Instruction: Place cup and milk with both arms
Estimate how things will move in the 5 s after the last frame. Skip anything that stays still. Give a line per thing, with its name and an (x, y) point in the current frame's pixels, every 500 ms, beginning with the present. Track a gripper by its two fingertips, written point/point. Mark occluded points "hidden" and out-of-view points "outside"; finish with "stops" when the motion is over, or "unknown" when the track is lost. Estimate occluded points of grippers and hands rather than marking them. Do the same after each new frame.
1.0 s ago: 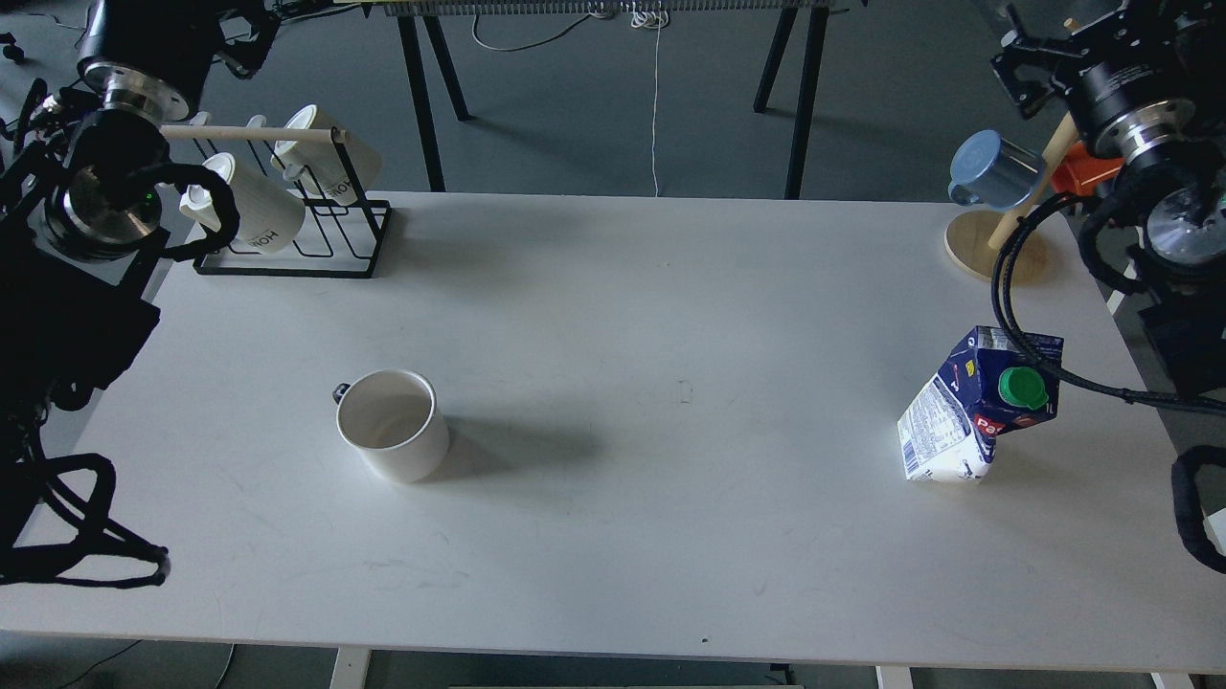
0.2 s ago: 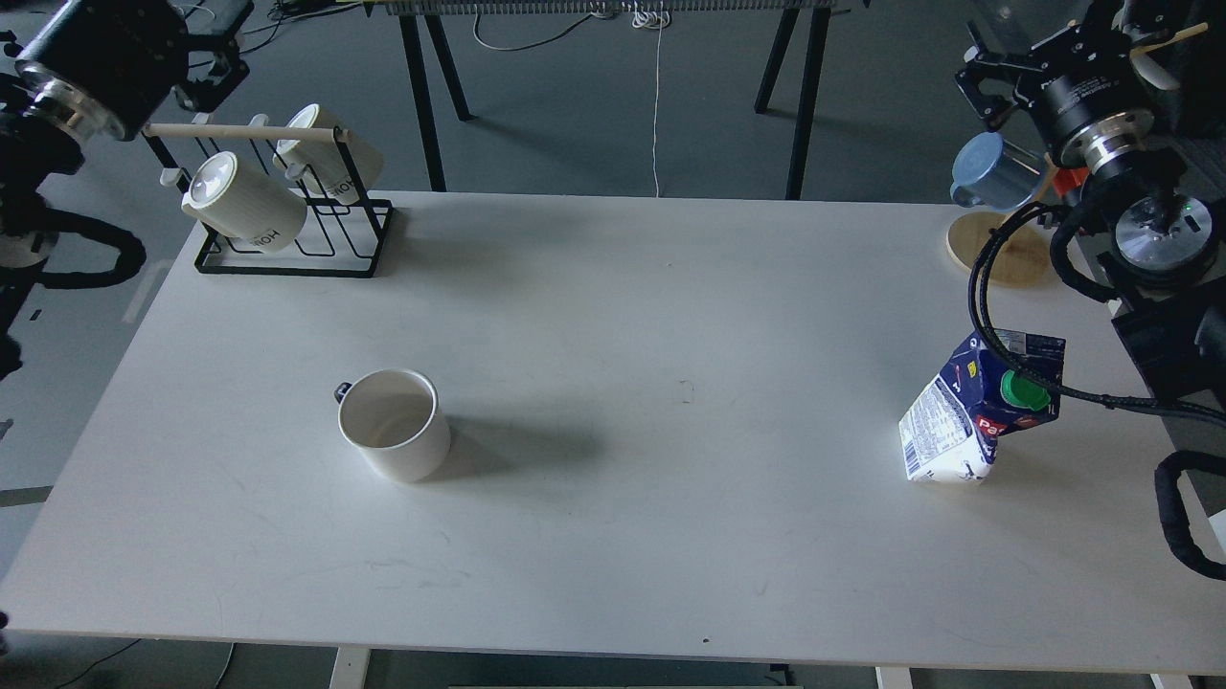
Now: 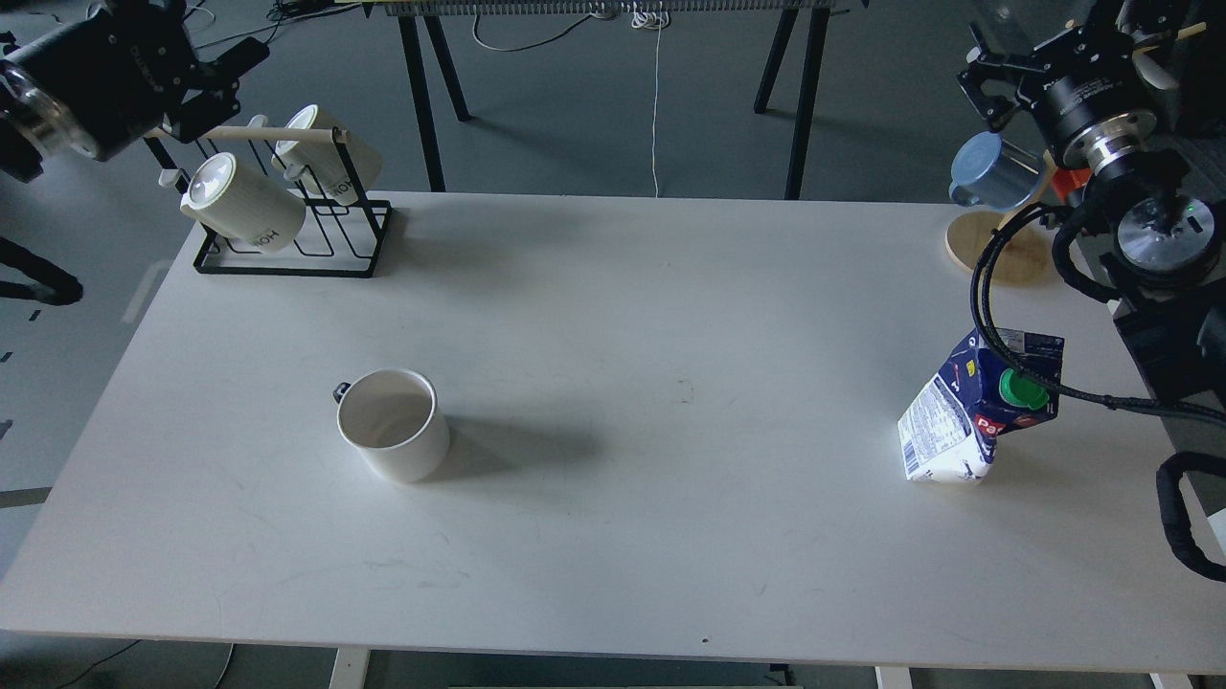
white mug with black handle: (393, 425) (393, 425) (393, 425) (393, 425) (424, 429) (561, 422) (691, 415) (677, 417) (665, 438) stops
robot's left gripper: outside/(266, 67) (342, 201)/(288, 205) (375, 407)/(324, 369) (384, 405)/(355, 383) (382, 409)/(382, 409) (553, 367)/(553, 367) (675, 384)/(675, 384) (660, 389)/(656, 385) (650, 407)/(633, 387) (643, 185)/(587, 188) outside/(454, 27)
robot's right gripper: outside/(965, 35) outside/(961, 42) outside/(968, 36) outside/(979, 29) outside/(987, 28) outside outside outside outside outside outside/(1151, 62)

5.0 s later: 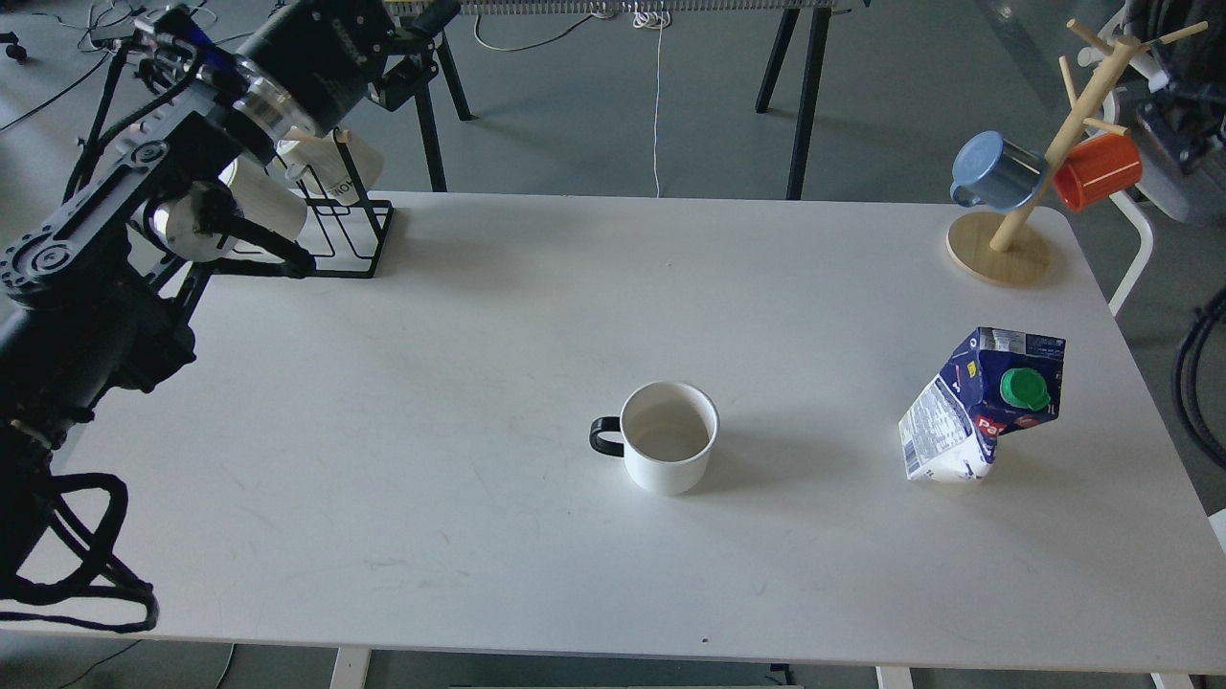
blue milk carton with green cap: (981, 404) (981, 404) (981, 404) (981, 404) (981, 404) (970, 400) (906, 383) (823, 396) (762, 406) stops
robot's left gripper: outside/(448, 25) outside/(338, 27) outside/(325, 50) outside/(323, 47) outside/(304, 59) outside/(307, 65) outside/(305, 64) outside/(312, 77) stops
robot's right gripper: outside/(1151, 69) outside/(1201, 274) outside/(1127, 465) (1095, 478)/(997, 494) (1002, 460)/(923, 474) (952, 417)/(933, 420) (906, 400)/(890, 404) (768, 419)/(753, 424) (774, 424)/(741, 436) (802, 437)/(722, 465) (868, 483)/(781, 523)

